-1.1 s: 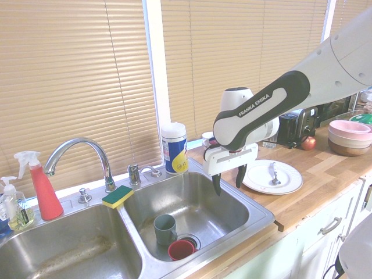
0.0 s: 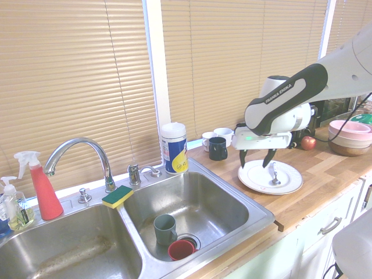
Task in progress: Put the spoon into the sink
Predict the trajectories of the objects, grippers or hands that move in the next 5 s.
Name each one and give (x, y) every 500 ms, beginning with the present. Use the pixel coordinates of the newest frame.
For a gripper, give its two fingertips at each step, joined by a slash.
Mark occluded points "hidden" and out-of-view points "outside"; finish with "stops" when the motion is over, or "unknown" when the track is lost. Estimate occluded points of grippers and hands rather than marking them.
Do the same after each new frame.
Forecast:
metal spoon: (275, 174) (275, 174) (275, 174) (275, 174) (274, 174) (271, 175) (264, 168) (257, 161) (250, 154) (223, 172) (196, 189)
white gripper with black fingers: (243, 168)/(264, 167) (257, 167)/(278, 169) (262, 167)/(282, 170) (262, 168)/(281, 171) (264, 170)/(276, 172) (267, 172)/(271, 173) (261, 165)/(264, 166) (254, 158)/(257, 159) (248, 151)/(251, 151) (219, 167)/(222, 167) (190, 184)/(194, 183)

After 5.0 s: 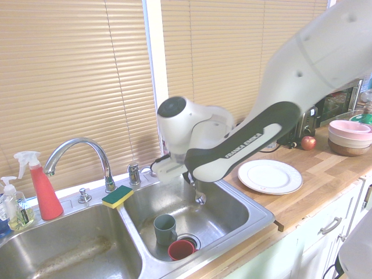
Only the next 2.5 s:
metal spoon: (196, 189) (190, 208) (191, 217) (193, 222) (195, 227) (196, 232)
white gripper with black fingers: (190, 184)/(194, 183) (185, 204)/(189, 202) (186, 215)/(190, 213) (189, 221)/(193, 219) (191, 226)/(195, 223) (192, 232)/(197, 228)

